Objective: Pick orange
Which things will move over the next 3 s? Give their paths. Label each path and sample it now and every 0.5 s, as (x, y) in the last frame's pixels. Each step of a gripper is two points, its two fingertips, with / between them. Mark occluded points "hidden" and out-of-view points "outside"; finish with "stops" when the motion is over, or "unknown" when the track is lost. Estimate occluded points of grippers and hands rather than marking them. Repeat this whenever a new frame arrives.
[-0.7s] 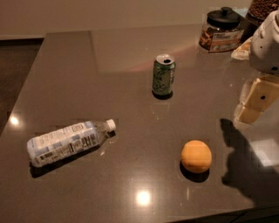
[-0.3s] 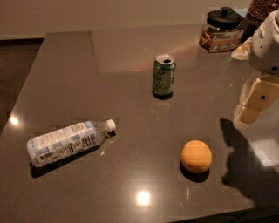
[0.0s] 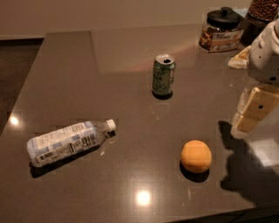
robot gripper: (229, 64)/(237, 135) (209, 90)/(225, 165) (192, 106)/(213, 185) (180, 116)/(204, 197) (177, 122)/(202, 201) (180, 130)/(197, 186) (183, 137)/(192, 172)

